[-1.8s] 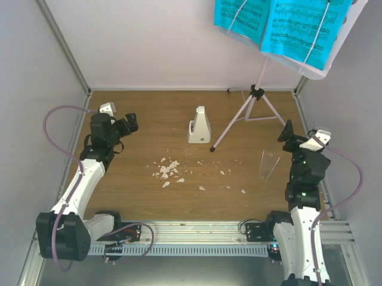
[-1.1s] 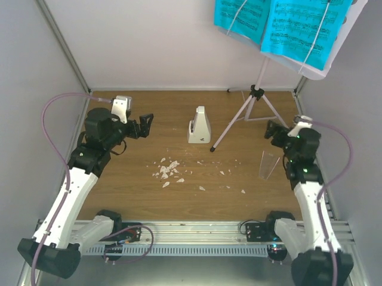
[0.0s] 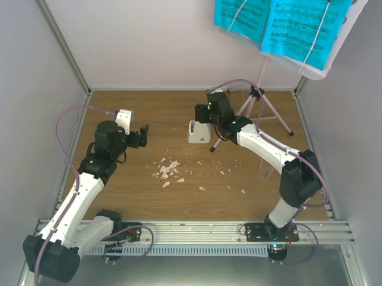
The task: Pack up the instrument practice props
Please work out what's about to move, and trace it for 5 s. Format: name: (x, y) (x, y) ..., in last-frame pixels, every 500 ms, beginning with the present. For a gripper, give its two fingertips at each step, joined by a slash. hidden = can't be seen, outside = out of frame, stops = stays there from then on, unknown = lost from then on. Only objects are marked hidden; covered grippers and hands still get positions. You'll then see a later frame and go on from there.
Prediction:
white metronome: (199, 127) (199, 127) (199, 127) (194, 130) (189, 148) (191, 164) (194, 168) stops
robot's left gripper: (124, 122)/(148, 126) (124, 122)/(147, 126) (124, 122)/(147, 126) (123, 122)/(147, 126) (123, 122)/(146, 126) (123, 124)/(146, 128) (123, 124)/(146, 128) (123, 124)/(147, 128) (145, 132)/(163, 135) (164, 166)/(178, 166) (171, 168)/(180, 170)
robot's right gripper: (196, 108)/(212, 108) (196, 109)/(208, 109) (195, 111)/(206, 111) (196, 112)/(205, 111) (183, 135)/(189, 129) (195, 156)/(201, 148) (196, 157)/(201, 150) (191, 159)/(202, 147) (209, 138)/(227, 129) (221, 160)/(233, 161) (214, 168)/(222, 169)

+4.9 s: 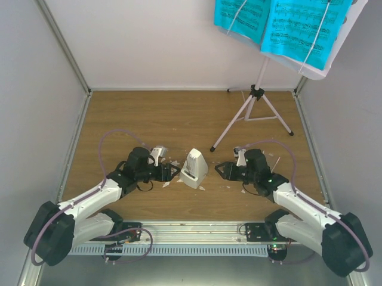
robot's left gripper: (170, 169)/(180, 170) (176, 171)/(183, 172) (179, 169)/(184, 171) (182, 170)/(186, 172) (181, 170)/(187, 173) (170, 155)/(183, 159) (173, 146)/(188, 151) (170, 148)/(186, 151) stops
robot's right gripper: (216, 168)/(223, 169) (210, 169)/(217, 170) (209, 169)/(216, 170) (208, 165)/(214, 166) (211, 161)/(218, 162) (212, 155)/(229, 149) (199, 162)/(213, 143) (193, 166)/(206, 146) stops

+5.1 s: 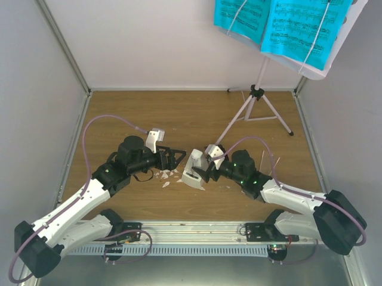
robot's left gripper: (169, 149)/(185, 153) (170, 149)/(186, 153) (171, 149)/(187, 153) (174, 150)/(189, 155) (175, 151)/(191, 156) (178, 153)/(192, 159) (181, 153)/(194, 158) (186, 152)/(197, 157) (182, 148)/(197, 154) (181, 153)/(195, 162) (178, 168)/(192, 175)
robot's right gripper: (192, 168)/(205, 148) (191, 166)/(204, 147) (195, 163)/(205, 147) (196, 163)/(206, 147) (197, 163)/(206, 147) (198, 163)/(206, 147) (197, 163)/(204, 147) (196, 161)/(203, 146) (196, 160)/(204, 143) (208, 154)/(222, 137) (232, 149)/(248, 150)

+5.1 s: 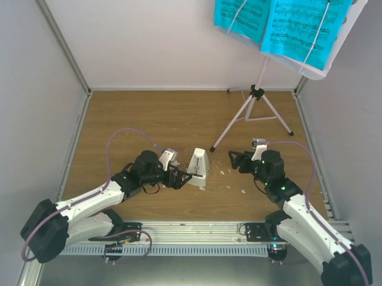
clear plastic metronome cover: (269, 165) (269, 165) (269, 165) (269, 165) (269, 165) (269, 165) (268, 165) (266, 163) (264, 159) (242, 179) (222, 198)
robot's left gripper: (178, 169)/(192, 176) (179, 171)/(193, 178) (183, 172)/(196, 179) (180, 169)/(194, 175) (165, 157)/(182, 164) (157, 152)/(176, 161) (155, 137)/(175, 151) (152, 137)/(173, 151) (153, 138)/(173, 152) (185, 155)/(195, 176) (214, 193)/(213, 214)
robot's right gripper: (230, 152)/(245, 153) (214, 164)/(225, 163) (204, 156)/(214, 154) (209, 149)/(222, 147) (265, 146)/(279, 154) (268, 165)/(277, 173) (269, 168)/(274, 173) (269, 171)/(270, 171) (267, 159)/(268, 159) (238, 174)/(239, 174) (225, 200)/(226, 200)

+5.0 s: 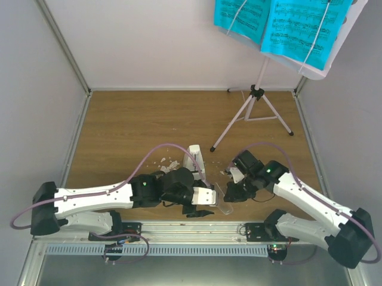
clear plastic metronome cover: (222, 198) (223, 202) (223, 207) (225, 210) (225, 211) (220, 210) (209, 175) (201, 166) stops
robot's left gripper: (214, 193)/(213, 214) (211, 201)/(209, 214) (211, 204)/(210, 213) (212, 207)/(212, 213) (214, 213)/(213, 215) (212, 217)/(212, 218) (205, 188)/(206, 189) (198, 172)/(198, 172) stops
robot's right gripper: (225, 200)/(226, 200) (223, 204)/(223, 204) (225, 204)/(226, 204) (227, 204)/(228, 204) (227, 204)/(228, 204) (216, 197)/(233, 189) (222, 152)/(237, 152) (218, 147)/(226, 136) (199, 158)/(206, 147) (194, 160)/(201, 151) (195, 160)/(200, 153)

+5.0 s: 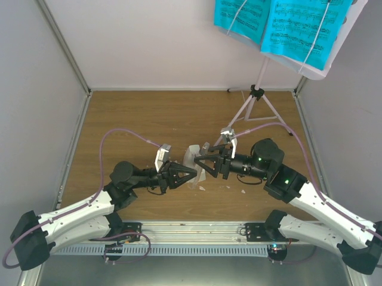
clear plastic metronome cover: (199, 166) (210, 163) (216, 164) (219, 165) (220, 166) (219, 165) (215, 164) (210, 163) (208, 162) stops
robot's left gripper: (196, 172)/(196, 172) (187, 160)/(193, 167) (184, 173)/(197, 179) (183, 177)/(197, 183) (194, 174)/(208, 182) (172, 147)/(187, 152) (149, 120)/(167, 126) (138, 119)/(159, 127) stops
robot's right gripper: (195, 160)/(200, 153) (205, 155)/(213, 149) (211, 159)/(221, 153) (216, 160)/(226, 154) (216, 161)/(226, 155) (214, 159)/(224, 151) (210, 160)/(221, 152) (203, 159)/(214, 151) stops

